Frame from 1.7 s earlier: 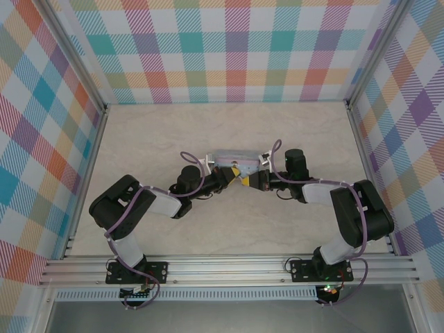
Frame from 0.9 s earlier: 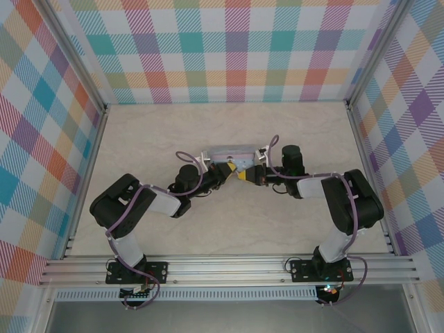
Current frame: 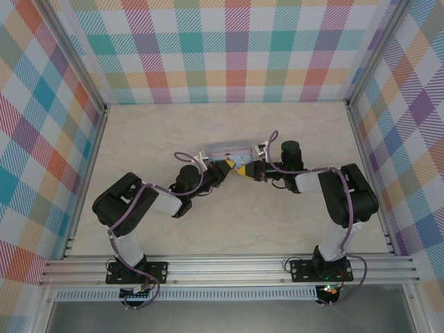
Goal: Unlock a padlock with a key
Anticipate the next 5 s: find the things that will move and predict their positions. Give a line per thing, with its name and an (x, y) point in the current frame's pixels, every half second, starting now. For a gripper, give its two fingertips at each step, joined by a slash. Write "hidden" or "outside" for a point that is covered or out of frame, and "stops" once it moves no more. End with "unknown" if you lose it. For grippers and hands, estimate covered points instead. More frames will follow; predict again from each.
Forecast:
light blue tin box: (230, 155) (230, 156) (231, 157) (233, 159) (236, 161) stops
small silver key: (237, 170) (238, 171) (239, 172) (241, 174) stops
robot's right gripper: (239, 169)/(239, 169) (240, 170)/(240, 170) (242, 171)/(242, 171) (243, 172)/(243, 172) (247, 173)/(247, 174) (248, 171)/(248, 171) (246, 176)/(247, 176) (245, 178)/(245, 178) (245, 176)/(245, 176) (244, 175)/(244, 175) (241, 172)/(241, 172)

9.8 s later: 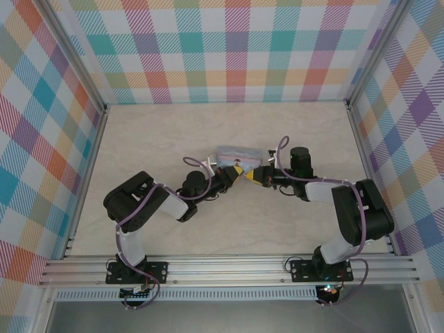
robot's right gripper: (248, 174)/(248, 174) (250, 178)/(250, 178) (248, 178)/(249, 178) (243, 172)/(243, 172) (245, 169)/(245, 169) (241, 168)/(241, 168) (240, 166)/(240, 166) (245, 168)/(247, 170) (254, 173)/(261, 169) (246, 190)/(253, 180) (241, 183)/(245, 175)

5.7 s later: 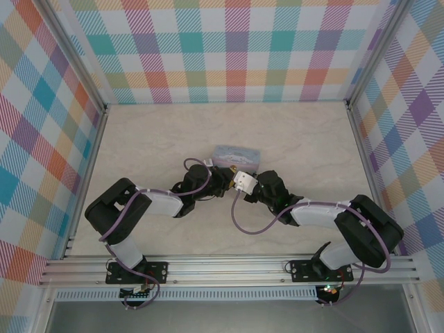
light blue tin box: (236, 160) (236, 160) (236, 161) (236, 163) (235, 167) (234, 167) (227, 165) (220, 162) (216, 161) stops
small blue padlock: (234, 173) (233, 172) (233, 176) (233, 182) (231, 189) (230, 188) (228, 186) (225, 184) stops
small silver key: (239, 178) (237, 178) (238, 181) (238, 187) (236, 194) (235, 194) (233, 192) (230, 189) stops
robot's left gripper: (235, 173)/(236, 171) (234, 172)/(234, 171) (233, 175)/(233, 174) (231, 183)/(231, 182) (226, 189)/(229, 184) (202, 177)/(210, 169) (182, 180)/(192, 171) (170, 168)/(181, 156) (179, 165)/(192, 151) (185, 168)/(198, 154) (185, 169)/(198, 155)
robot's right gripper: (240, 179)/(242, 175) (240, 177)/(240, 176) (237, 181)/(237, 181) (239, 191)/(245, 184) (253, 174)/(270, 170) (244, 164)/(261, 167) (227, 147)/(240, 148) (236, 157)/(249, 151) (228, 187)/(238, 179) (221, 186)/(228, 179) (222, 184)/(226, 180)

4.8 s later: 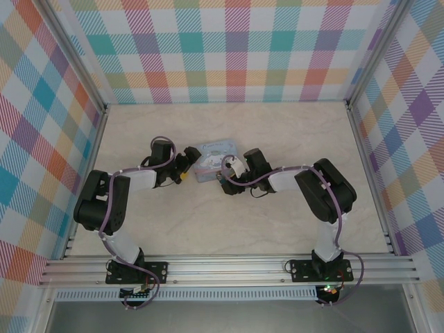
light blue tin box: (216, 160) (216, 160) (219, 160) (225, 159) (226, 159) (225, 159) (225, 160) (224, 160) (224, 161) (219, 162) (211, 160)
small blue padlock: (223, 182) (224, 181) (229, 177) (236, 171) (236, 171) (239, 173) (241, 174) (242, 167) (249, 164) (258, 175) (255, 195)
small silver key: (228, 187) (229, 187) (234, 183) (239, 177) (240, 177) (241, 179) (242, 180) (241, 174) (248, 171) (257, 182) (255, 202)
robot's left gripper: (185, 169)/(198, 155) (185, 169)/(198, 154) (183, 165)/(196, 151) (200, 152)/(216, 141) (217, 157)/(233, 146) (220, 158)/(234, 146) (224, 160)/(237, 148) (227, 161)/(239, 148) (227, 161)/(239, 149) (213, 161)/(226, 148) (200, 157)/(214, 144)
robot's right gripper: (221, 186)/(227, 180) (223, 181)/(225, 179) (230, 179)/(231, 178) (239, 176)/(240, 175) (239, 176)/(240, 176) (242, 176)/(242, 176) (244, 173)/(244, 173) (243, 168)/(243, 168) (249, 159)/(249, 159) (258, 175)/(258, 175) (255, 202)/(255, 203)

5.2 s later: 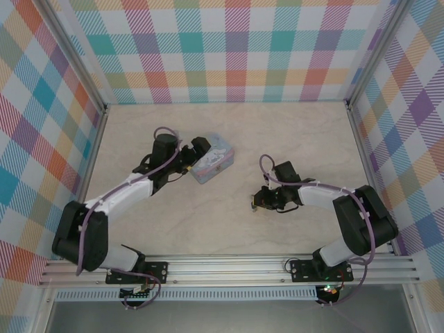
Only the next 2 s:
robot's left gripper: (192, 157)/(206, 144) (151, 165)/(167, 150) (120, 178)/(142, 165) (127, 173)/(151, 167) (137, 168)/(161, 166)
robot's right gripper: (255, 202)/(257, 203) (269, 183)/(281, 185) (299, 160)/(322, 164) (296, 166)/(318, 167) (294, 159)/(316, 159)

